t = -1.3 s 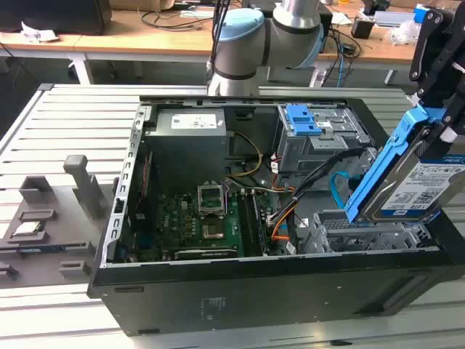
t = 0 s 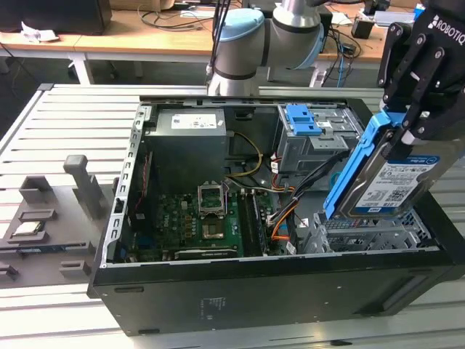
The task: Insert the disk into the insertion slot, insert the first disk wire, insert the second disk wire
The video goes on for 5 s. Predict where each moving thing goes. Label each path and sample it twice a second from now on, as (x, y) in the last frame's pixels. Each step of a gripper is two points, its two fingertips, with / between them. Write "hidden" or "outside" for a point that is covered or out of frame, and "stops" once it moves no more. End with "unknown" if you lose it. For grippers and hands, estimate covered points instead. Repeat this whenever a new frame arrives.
hard disk in blue caddy: (391, 167) (387, 174) (384, 181) (380, 188) (376, 196) (373, 202) (370, 207) (355, 227) (349, 235) stops
black Robotiq gripper: (394, 159)/(385, 146) (388, 165)/(380, 153) (383, 172)/(374, 160) (377, 179)/(369, 167) (373, 187)/(365, 176) (369, 193)/(362, 182) (366, 198)/(359, 187) (367, 200)/(355, 186) (364, 196)/(354, 185) (360, 190)/(355, 184) (360, 190)/(355, 184)

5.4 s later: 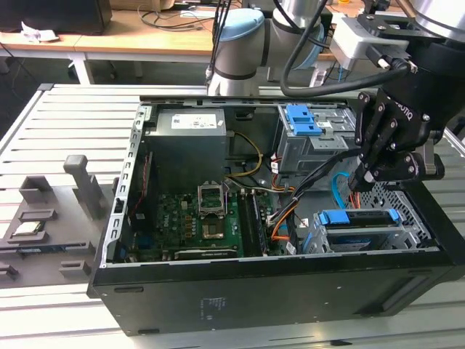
black Robotiq gripper: (360, 190)/(355, 184) (368, 189)/(363, 183) (373, 183)/(368, 178) (375, 174)/(371, 169) (374, 176)/(368, 170) (372, 178)/(366, 171) (371, 180)/(365, 172) (371, 181)/(364, 173) (370, 185)/(363, 177) (369, 185)/(364, 180) (369, 187)/(366, 184)

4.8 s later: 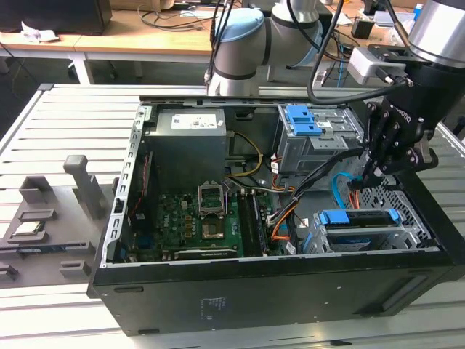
red and orange power cable with black plug: (355, 193) (358, 195) (360, 197) (363, 199) (365, 201) stops
black Robotiq gripper: (368, 185)/(365, 181) (371, 191)/(368, 187) (373, 197)/(370, 194) (375, 204)/(372, 200) (377, 210)/(374, 206) (378, 213)/(375, 209) (377, 213)/(375, 210) (377, 214)/(374, 210) (379, 211)/(375, 207) (381, 208)/(377, 203) (383, 204)/(379, 199)

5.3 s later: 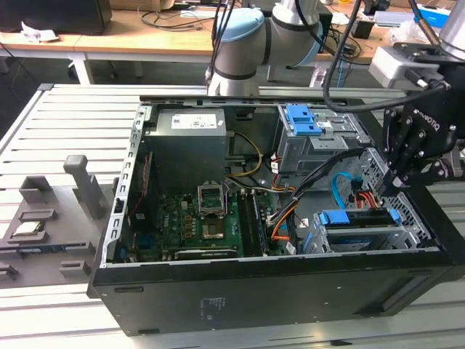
black Robotiq gripper: (387, 195)/(383, 190) (391, 190)/(387, 185) (393, 189)/(387, 182) (395, 189)/(386, 179) (380, 188)/(372, 178) (366, 187)/(359, 178) (354, 187)/(348, 178) (354, 188)/(349, 180) (353, 188)/(350, 183) (355, 193)/(352, 188) (358, 204)/(355, 199)

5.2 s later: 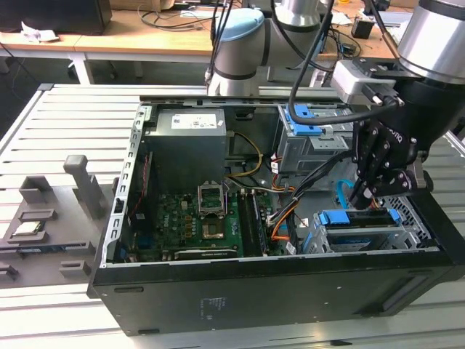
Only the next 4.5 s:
black Robotiq gripper: (359, 208)/(356, 203) (361, 211)/(358, 206) (362, 213)/(359, 208) (362, 213)/(359, 208) (361, 214)/(358, 209) stops

